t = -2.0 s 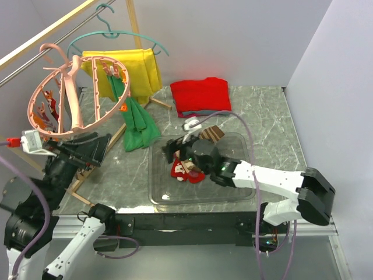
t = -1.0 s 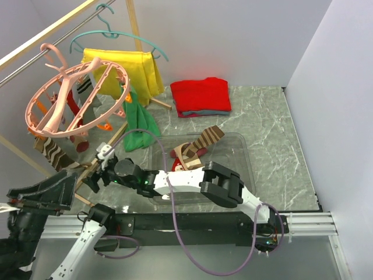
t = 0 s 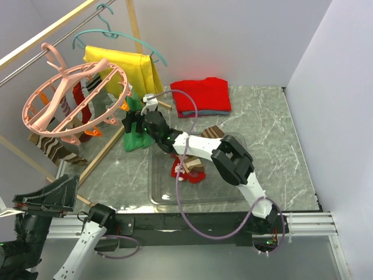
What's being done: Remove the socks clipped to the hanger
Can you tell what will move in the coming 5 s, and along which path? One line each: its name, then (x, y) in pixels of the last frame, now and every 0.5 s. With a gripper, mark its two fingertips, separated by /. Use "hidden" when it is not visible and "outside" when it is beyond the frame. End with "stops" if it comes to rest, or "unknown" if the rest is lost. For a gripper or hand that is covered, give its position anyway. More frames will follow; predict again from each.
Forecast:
brown striped sock: (54, 149) (54, 148) (65, 153) (65, 153) (55, 155) (57, 148) (51, 146) (54, 145) (48, 143) (56, 147) (61, 152)
grey sock with black stripes: (97, 97) (93, 98) (89, 97) (84, 100) (87, 99) (95, 97) (97, 97) (100, 95) (98, 95) (100, 98) (99, 105)
beige and maroon sock: (74, 121) (71, 123) (73, 125) (72, 128) (71, 131) (74, 124) (74, 119) (71, 116) (70, 115) (74, 117) (75, 122)
red sock: (81, 104) (78, 106) (75, 108) (74, 111) (72, 110) (79, 106) (82, 103) (83, 101) (82, 100) (85, 103) (84, 106)
robot's left gripper: (66, 175)/(76, 174) (67, 172)/(77, 171) (71, 170)/(81, 168) (78, 169)/(87, 167) (72, 169)/(81, 167) (62, 159)/(69, 156) (56, 157)/(62, 153) (48, 166)/(53, 163) (48, 169)/(53, 165) (46, 173)/(51, 169) (42, 178)/(47, 175)
robot's right gripper: (123, 121)/(140, 117) (124, 115)/(130, 113) (131, 88)/(135, 87) (130, 97)/(143, 93) (136, 130)/(152, 121) (131, 148)/(143, 137) (106, 148)/(115, 129) (85, 141)/(93, 123) (82, 137)/(88, 125) (81, 141)/(88, 130) (86, 137)/(87, 135)

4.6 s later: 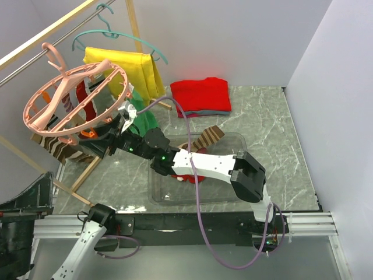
pink round clip hanger: (74, 96) (78, 96) (82, 95) (85, 92) (93, 89) (94, 87) (90, 89) (88, 91) stops
brown striped sock: (58, 149) (62, 153) (66, 157) (72, 152) (85, 153) (91, 151) (104, 152) (107, 154) (107, 155) (105, 160) (107, 162)
grey sock with black stripes: (101, 99) (99, 106) (97, 113) (81, 113) (89, 111) (92, 113) (92, 132) (90, 160) (84, 161) (86, 162) (80, 156)
beige and maroon sock: (75, 118) (75, 123) (75, 129) (71, 134) (74, 132) (75, 133) (71, 139) (67, 143) hidden hidden hidden
red sock: (86, 104) (84, 107) (82, 110) (68, 111) (74, 112) (77, 113) (72, 116) (65, 123) (66, 124) (64, 124) (64, 118)
robot's left gripper: (44, 174)/(49, 171) (44, 179)/(49, 175) (56, 178)/(65, 169) (72, 167)/(86, 153) (72, 155)/(87, 141) (87, 137)/(87, 137) (94, 139)/(94, 139) (98, 143)/(98, 143) (98, 145)/(98, 145) (95, 147)/(101, 143) (60, 154)/(69, 146)
robot's right gripper: (80, 141)/(87, 130) (88, 138)/(90, 135) (107, 119)/(109, 117) (124, 109)/(125, 107) (133, 98)/(135, 96) (133, 101)/(134, 99) (138, 119)/(146, 110) (129, 157)/(139, 140) (99, 165)/(109, 147) (99, 155)/(99, 155) (103, 161)/(103, 161)

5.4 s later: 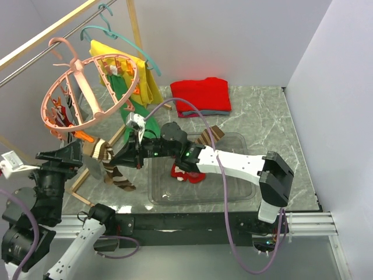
brown striped sock: (110, 164) (114, 170) (115, 170) (137, 157) (173, 138) (184, 140) (194, 143) stops
grey sock with black stripes: (89, 157) (89, 157) (94, 160) (93, 159) (94, 158) (95, 160) (97, 162) (98, 158) (106, 166) (106, 164) (106, 154)
beige and maroon sock: hidden hidden hidden hidden hidden hidden (82, 159) (82, 161) (82, 162) (77, 159) (60, 146)
red sock: (64, 121) (65, 123) (65, 124) (63, 124) (63, 127) (64, 130) (65, 133) hidden hidden (74, 147) (62, 129)
robot's left gripper: (69, 148)/(78, 139) (82, 139)/(90, 130) (88, 132)/(91, 129) (88, 130)/(91, 128) (91, 127)/(94, 125) (91, 126)/(93, 124) (93, 126)/(95, 124) (100, 123)/(101, 122) (101, 123)/(102, 122) (96, 130)/(104, 124) (70, 144)/(83, 137)
robot's right gripper: (110, 163)/(110, 163) (113, 167)/(113, 167) (114, 168)/(114, 168) (128, 158)/(128, 158) (179, 135)/(189, 130) (131, 160)/(143, 142) (98, 167)/(107, 147) (89, 162)/(98, 144) (85, 163)/(92, 150) (98, 162)/(98, 162) (104, 155)/(104, 155)

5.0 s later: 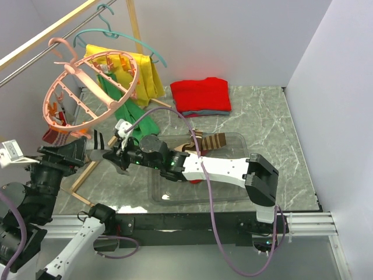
brown striped sock: (195, 142) (195, 142) (195, 142) (195, 142) (195, 142) (195, 142) (195, 142) (196, 142) (205, 139) (208, 142) (208, 142)
grey sock with black stripes: (105, 153) (111, 158) (119, 160) (127, 161) (136, 163) (166, 162) (186, 162) (188, 164) (200, 169) stops
beige and maroon sock: (59, 146) (69, 147) (73, 149) (78, 152) (82, 154) (79, 155) stops
robot's left gripper: (71, 143)/(83, 137) (73, 147)/(83, 140) (83, 137)/(91, 130) (88, 130)/(89, 130) (84, 131)/(84, 131) (78, 131)/(78, 131) (79, 131)/(79, 131) (82, 132)/(82, 132) (81, 133)/(81, 133) (83, 133)/(83, 133) (84, 133)/(84, 133)
robot's right gripper: (103, 155)/(103, 155) (109, 159)/(109, 159) (112, 159)/(112, 159) (114, 159)/(114, 159) (134, 159)/(134, 159) (179, 140)/(181, 139) (169, 140)/(183, 135) (184, 144)/(186, 144) (206, 156)/(212, 156) (211, 159)/(229, 159) (204, 146)/(219, 146)

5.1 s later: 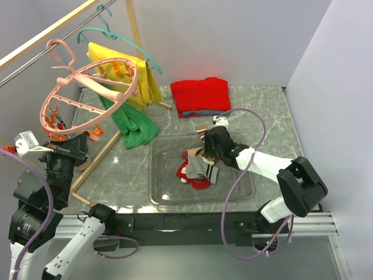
pink round clip hanger: (88, 92) (89, 92) (89, 91) (93, 89) (97, 86) (99, 84) (100, 84) (98, 84) (97, 82) (98, 81) (99, 80)
brown striped sock: (208, 142) (194, 149) (191, 164) (191, 164) (191, 164) hidden hidden hidden hidden hidden hidden
grey sock with black stripes: (201, 169) (199, 172) (199, 177) stops
beige and maroon sock: (78, 156) (78, 156) (78, 156) (87, 156) (92, 156) (91, 157) (96, 162) (97, 165) (101, 162) (107, 163) (111, 165)
red sock: (60, 134) (60, 134) (60, 134) (73, 146) (79, 153) (76, 152) (77, 153) (71, 136) (76, 139) (85, 144) (91, 149)
green cloth: (132, 120) (130, 120) (130, 120) (130, 119) (130, 118) (131, 119) (131, 119) (128, 116) (126, 115) stops
robot's left gripper: (85, 133)/(85, 133) (86, 131)/(86, 131) (89, 129)/(89, 129) (99, 120)/(99, 120) (106, 114)/(106, 114) (107, 113)/(107, 113) (105, 117)/(106, 115) (97, 136)/(106, 132) (55, 159)/(64, 152) (79, 146)/(87, 139) (79, 142)/(86, 135)
robot's right gripper: (206, 146)/(215, 146) (195, 159)/(195, 159) (187, 165)/(205, 157) (125, 157)/(138, 142) (90, 159)/(103, 140) (80, 160)/(91, 142) (85, 153)/(85, 153) (90, 158)/(90, 158) (98, 162)/(98, 162) (103, 165)/(103, 165) (109, 166)/(109, 166)

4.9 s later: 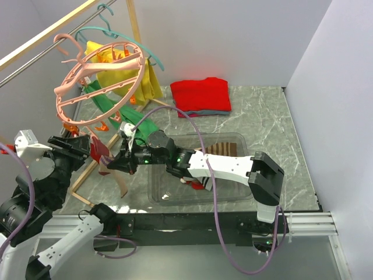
beige and maroon sock: (110, 165) (113, 166) (114, 166) (115, 167) (127, 169) (162, 163) (195, 155) (193, 159) (197, 156) stops
red sock: (90, 149) (93, 149) (95, 150) (95, 150) (94, 149) (95, 149) (96, 151) (98, 150) (96, 152) (95, 154) (93, 158)
green cloth: (124, 116) (124, 116) (124, 116) (124, 116) (124, 117) (124, 119) (125, 121) stops
robot's left gripper: (79, 143)/(86, 136) (84, 136)/(93, 128) (85, 134)/(93, 126) (89, 132)/(96, 127) (90, 130)/(93, 127) (96, 127)/(100, 125) (101, 122)/(105, 120) (101, 123)/(105, 121) (101, 121)/(104, 119) (104, 122)/(107, 120) (104, 124)/(107, 122)
robot's right gripper: (108, 166)/(108, 166) (111, 165)/(111, 165) (111, 164)/(111, 164) (112, 164)/(112, 164) (120, 167)/(120, 167) (160, 151)/(160, 151) (200, 140)/(205, 139) (157, 153)/(173, 142) (111, 163)/(122, 147) (95, 163)/(103, 148) (95, 161)/(95, 161)

